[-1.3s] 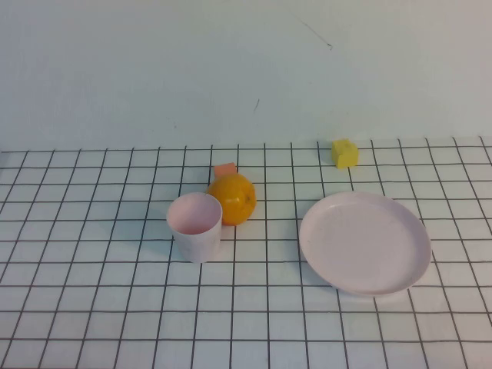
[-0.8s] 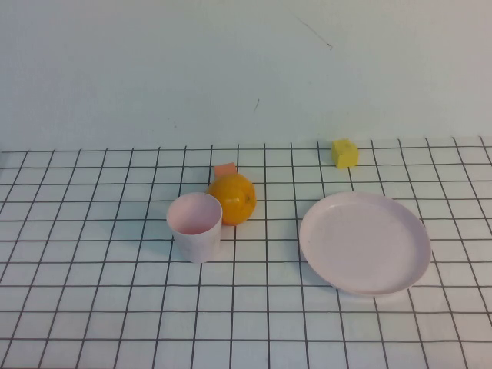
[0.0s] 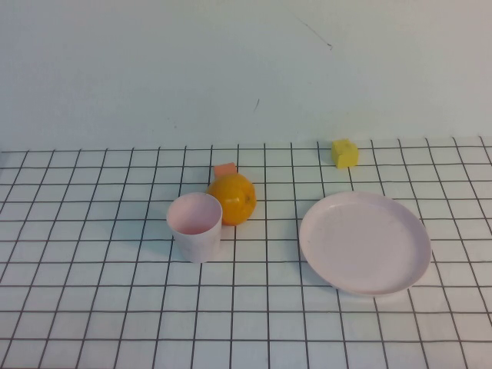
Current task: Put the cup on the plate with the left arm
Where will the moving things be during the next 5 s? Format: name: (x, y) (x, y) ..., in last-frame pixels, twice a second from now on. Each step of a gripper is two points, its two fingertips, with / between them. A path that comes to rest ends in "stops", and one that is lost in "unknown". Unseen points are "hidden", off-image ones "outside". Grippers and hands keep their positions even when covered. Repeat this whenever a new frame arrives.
pink cup: (195, 228) (195, 228) (195, 228) (195, 228) (195, 228) (195, 228) (195, 228) (195, 228) (195, 228) (195, 228) (205, 195)
black robot gripper: outside outside outside outside outside outside outside outside (178, 201)/(183, 194) (178, 223)/(184, 219) (184, 194)/(190, 190)

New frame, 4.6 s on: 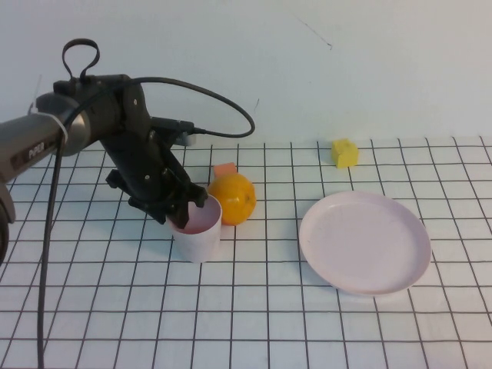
pink cup: (195, 228) (208, 187) (306, 216) (367, 230) (370, 223) stops
orange-yellow pear: (230, 200) (232, 194) (232, 208) (232, 212) (231, 202) stops
black robot gripper: (177, 228)/(184, 225) (185, 185)/(191, 181) (303, 216)/(310, 209) (373, 232)/(381, 224) (373, 228)/(381, 220) outside outside outside outside outside outside

